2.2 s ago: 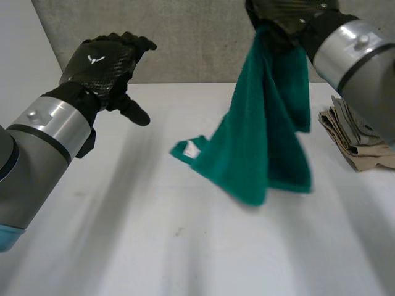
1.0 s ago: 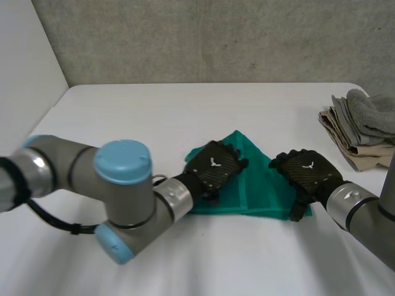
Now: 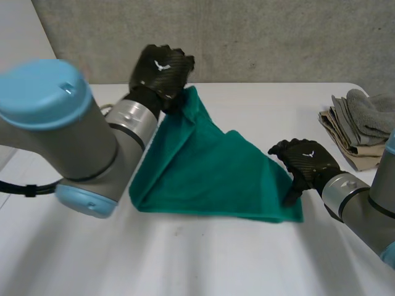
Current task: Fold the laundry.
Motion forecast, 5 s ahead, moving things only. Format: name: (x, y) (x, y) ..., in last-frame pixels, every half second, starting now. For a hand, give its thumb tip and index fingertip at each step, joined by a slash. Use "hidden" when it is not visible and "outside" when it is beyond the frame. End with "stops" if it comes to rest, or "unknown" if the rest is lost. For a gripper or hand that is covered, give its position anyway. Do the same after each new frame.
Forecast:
green towel: (207, 170) (175, 155) (166, 147) (156, 143) (144, 152) (148, 135) (173, 134) (213, 180) (213, 179) (212, 181) (206, 185)
left robot hand: (178, 108)/(188, 92) (164, 79)/(167, 67) (141, 58)/(141, 46) (95, 36)/(93, 26) (88, 48)/(86, 38) (82, 29)/(78, 20) (89, 58)/(86, 43) (132, 181)/(131, 147) (133, 172)/(145, 125) (121, 200)/(143, 165) (120, 201)/(136, 172)
right robot hand: (287, 203)/(270, 152) (250, 214)/(234, 164) (254, 172)/(243, 137) (275, 148)/(264, 119) (220, 197)/(208, 148) (217, 158)/(207, 129) (247, 125)/(236, 105) (260, 177)/(239, 137) (285, 181)/(262, 132) (293, 230)/(265, 176) (284, 213)/(264, 171)

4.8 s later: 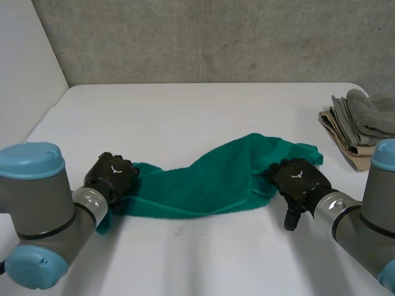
green towel: (211, 182) (198, 189) (191, 192) (197, 188) (197, 189) (198, 189) (195, 191) (193, 193) (191, 194) (197, 199) (197, 199)
left robot hand: (121, 205)/(136, 178) (118, 196)/(135, 163) (117, 203)/(135, 165) (114, 231)/(132, 192) (110, 235)/(128, 199) (107, 223)/(120, 197) (104, 220)/(119, 193) (108, 225)/(125, 197) (97, 189)/(108, 170) (109, 226)/(125, 191) (114, 227)/(126, 202)
right robot hand: (289, 227)/(265, 175) (277, 193)/(263, 165) (276, 165)/(267, 153) (302, 142)/(295, 133) (302, 152)/(294, 141) (300, 158)/(291, 147) (302, 156)/(293, 145) (302, 157)/(293, 146) (314, 157)/(305, 147) (320, 167)/(308, 158) (312, 170)/(301, 161)

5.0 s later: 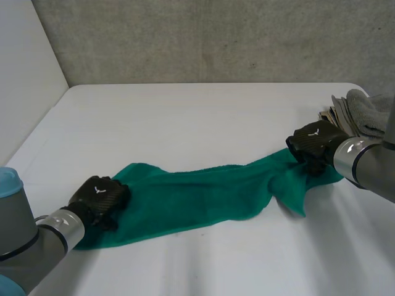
green towel: (197, 199) (215, 182) (219, 138) (208, 99) (210, 160) (212, 172) (216, 170) (219, 169) (221, 188) (223, 193) (210, 107)
left robot hand: (114, 227)/(126, 202) (102, 180)/(111, 165) (109, 116)/(115, 105) (108, 118)/(115, 101) (115, 171)/(125, 137) (120, 185)/(129, 154) (126, 190)/(132, 167) (132, 195)/(135, 180) (123, 214)/(131, 199) (130, 186)/(139, 171) (119, 82)/(127, 69)
right robot hand: (312, 170)/(301, 161) (320, 156)/(308, 148) (314, 101)/(305, 93) (316, 95)/(305, 81) (319, 154)/(300, 113) (322, 174)/(304, 135) (325, 185)/(310, 154) (328, 196)/(316, 173) (342, 210)/(324, 186) (330, 181)/(314, 163) (325, 68)/(313, 50)

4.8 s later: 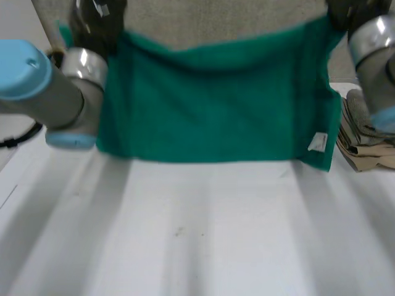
green towel: (219, 101) (197, 117) (186, 129) (170, 135) (159, 140) (209, 187) (210, 191) (212, 193) (210, 158) (203, 37) (204, 108)
left robot hand: (114, 44)/(121, 32) (128, 139)/(136, 123) (140, 132)/(156, 108) (129, 116)/(147, 86) (92, 98)/(104, 69) (106, 150)/(116, 136) (112, 164)/(120, 150) (117, 174)/(123, 160) (116, 168)/(123, 154) (79, 57)/(84, 38) (91, 127)/(98, 107)
right robot hand: (338, 26)/(330, 15) (305, 131)/(288, 103) (248, 148)/(242, 105) (231, 155)/(231, 116) (281, 148)/(274, 138) (353, 152)/(336, 143) (333, 182)/(312, 164) (316, 199)/(294, 177) (314, 171)/(299, 158) (322, 42)/(314, 28) (315, 130)/(305, 117)

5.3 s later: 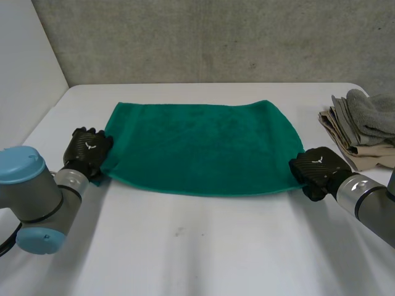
green towel: (202, 149) (201, 154) (206, 191) (209, 173) (210, 171) (216, 172) (216, 174) (190, 177) stops
left robot hand: (100, 177)/(109, 155) (83, 190)/(93, 173) (75, 202)/(88, 187) (101, 155)/(109, 137) (106, 157)/(115, 122) (102, 171)/(113, 122) (93, 166)/(103, 113) (75, 149)/(80, 92) (121, 164)/(134, 109) (177, 199)/(198, 149) (150, 184)/(163, 137)
right robot hand: (310, 194)/(299, 180) (315, 192)/(305, 182) (353, 206)/(333, 191) (315, 143)/(299, 118) (314, 157)/(300, 120) (336, 189)/(324, 159) (305, 177)/(294, 159) (162, 173)/(143, 151) (196, 203)/(165, 160) (246, 216)/(227, 168) (245, 209)/(230, 172)

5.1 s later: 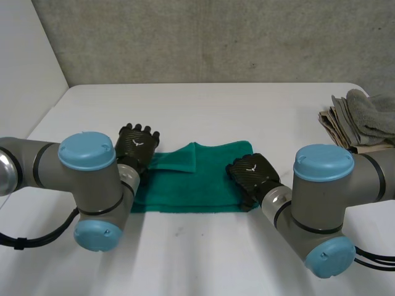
green towel: (191, 179) (191, 177) (209, 185) (214, 193) (213, 199) (211, 200) (210, 200) (214, 196) (221, 189) (228, 181) (241, 178)
left robot hand: (144, 181)/(156, 134) (140, 158)/(148, 115) (133, 164)/(143, 116) (150, 165)/(160, 111) (173, 163)/(182, 104) (189, 214)/(202, 157) (187, 193)/(214, 133) (192, 168)/(228, 104) stops
right robot hand: (245, 208)/(230, 173) (246, 208)/(232, 175) (272, 211)/(256, 185) (264, 202)/(247, 164) (246, 189)/(228, 136) (244, 212)/(231, 162) (235, 228)/(217, 175) (237, 219)/(218, 168) (243, 201)/(226, 161) (248, 184)/(234, 154) (273, 214)/(247, 167)

